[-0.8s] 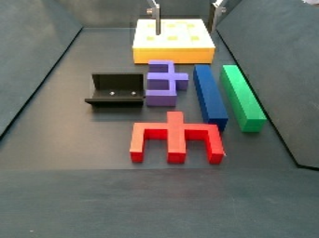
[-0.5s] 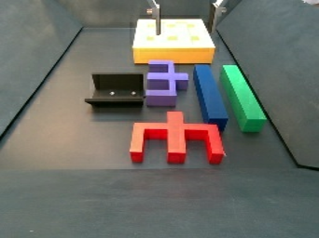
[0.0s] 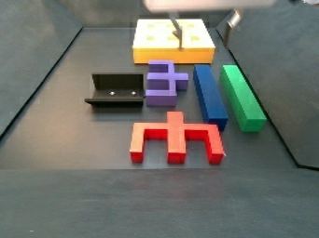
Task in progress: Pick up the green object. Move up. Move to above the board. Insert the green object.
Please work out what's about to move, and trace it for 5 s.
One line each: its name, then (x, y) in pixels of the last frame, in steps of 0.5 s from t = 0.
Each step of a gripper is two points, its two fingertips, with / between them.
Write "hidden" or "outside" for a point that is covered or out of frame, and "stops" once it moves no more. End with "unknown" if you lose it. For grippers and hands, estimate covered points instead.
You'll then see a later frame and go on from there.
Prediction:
green rectangular bar: (242, 96) (242, 96) (242, 96) (242, 96) (242, 96) (244, 96) (243, 96) (244, 94) (245, 93) (250, 78) (276, 21)
gripper: (182, 49)/(224, 47) (208, 69)/(245, 68) (229, 75)/(265, 75) (225, 83)/(260, 83) (227, 89)/(263, 88) (224, 93)/(259, 92) (232, 92)/(248, 92) (233, 90)/(249, 89) (233, 89)/(249, 89) (237, 74)/(254, 73) (258, 16)/(280, 16)

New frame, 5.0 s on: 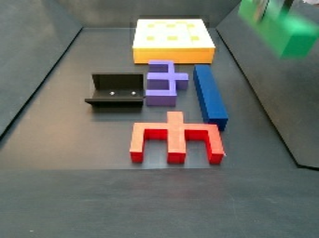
green rectangular bar: (276, 21) hidden hidden hidden hidden hidden hidden (177, 9) (177, 18) (179, 21) (182, 23)
gripper: (258, 16)/(280, 16) outside outside outside outside outside outside (169, 4)/(182, 4) (170, 15)/(182, 15) (171, 17)/(184, 16) (175, 21)/(187, 20)

